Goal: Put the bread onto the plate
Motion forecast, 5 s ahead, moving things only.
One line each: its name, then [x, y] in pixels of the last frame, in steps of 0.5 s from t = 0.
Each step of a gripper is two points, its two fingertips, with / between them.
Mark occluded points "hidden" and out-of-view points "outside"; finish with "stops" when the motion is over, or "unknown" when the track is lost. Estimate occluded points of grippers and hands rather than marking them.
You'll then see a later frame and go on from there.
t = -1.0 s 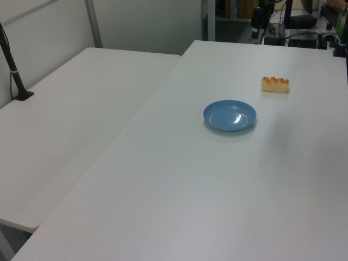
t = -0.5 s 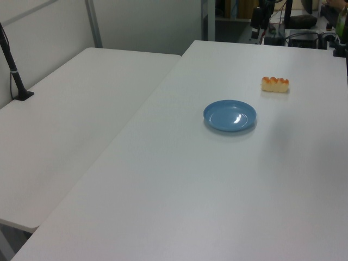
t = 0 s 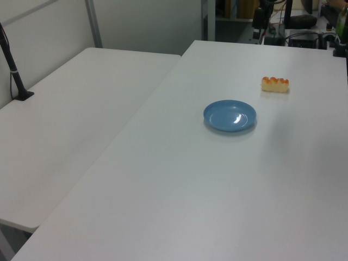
bread loaf: [275, 85] [275, 85] [275, 85] [275, 85] [275, 85] [274, 84] [266, 81] [246, 87] [233, 110] [226, 115] [226, 115]
gripper: [264, 30]/[256, 39] [271, 36]/[265, 48] [276, 52]/[273, 64] [275, 69]/[271, 82] [275, 73]/[271, 84] [273, 79]/[270, 85] [264, 79]/[263, 82] [243, 83]/[241, 85] [231, 105]/[229, 108] [225, 108]/[219, 115] [234, 78]/[222, 89]

